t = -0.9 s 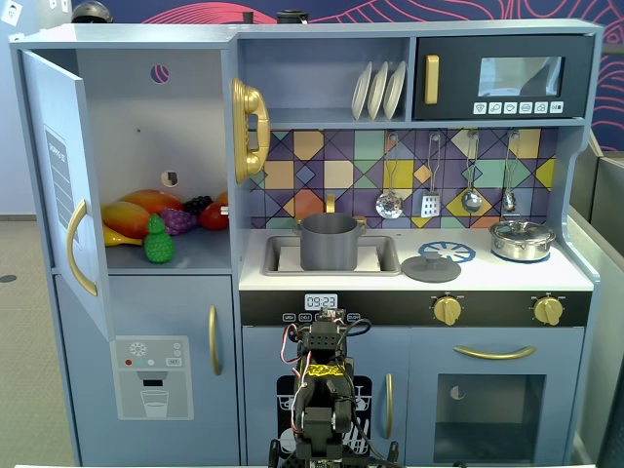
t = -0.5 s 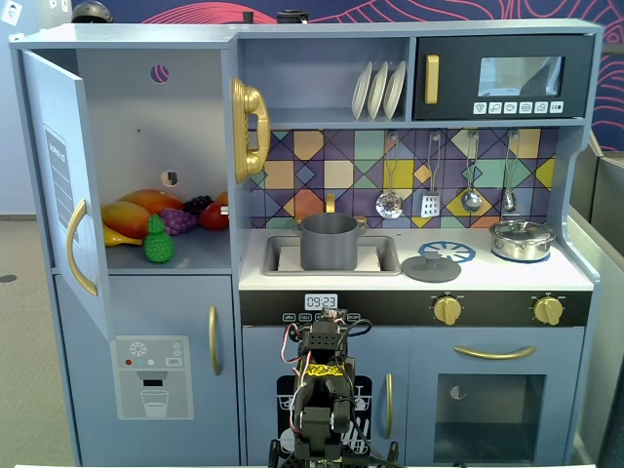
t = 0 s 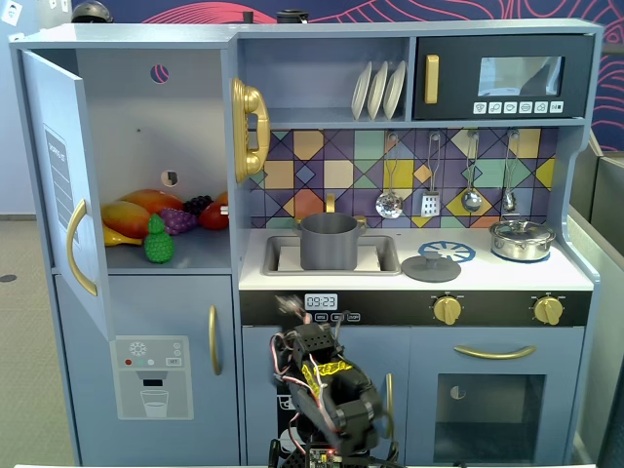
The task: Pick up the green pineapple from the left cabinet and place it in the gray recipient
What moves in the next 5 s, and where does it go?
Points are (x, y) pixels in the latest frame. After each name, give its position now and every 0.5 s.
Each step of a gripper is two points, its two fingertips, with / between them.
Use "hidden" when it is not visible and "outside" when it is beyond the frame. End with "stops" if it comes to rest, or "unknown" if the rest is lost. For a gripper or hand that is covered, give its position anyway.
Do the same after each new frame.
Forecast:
green toy pineapple: (158, 241) (158, 241) (158, 241) (158, 241) (158, 241) (167, 235) (218, 205) (269, 175) hidden hidden hidden
black robot gripper: (277, 334)/(284, 331) (182, 277)/(188, 274) (159, 263)/(168, 258) (144, 253)/(177, 241) (142, 250)/(176, 240) (151, 244)/(179, 235) (200, 212)/(231, 205) (250, 180)/(283, 175) (307, 190)/(335, 190) (317, 203)/(345, 203) (320, 255)/(339, 255)

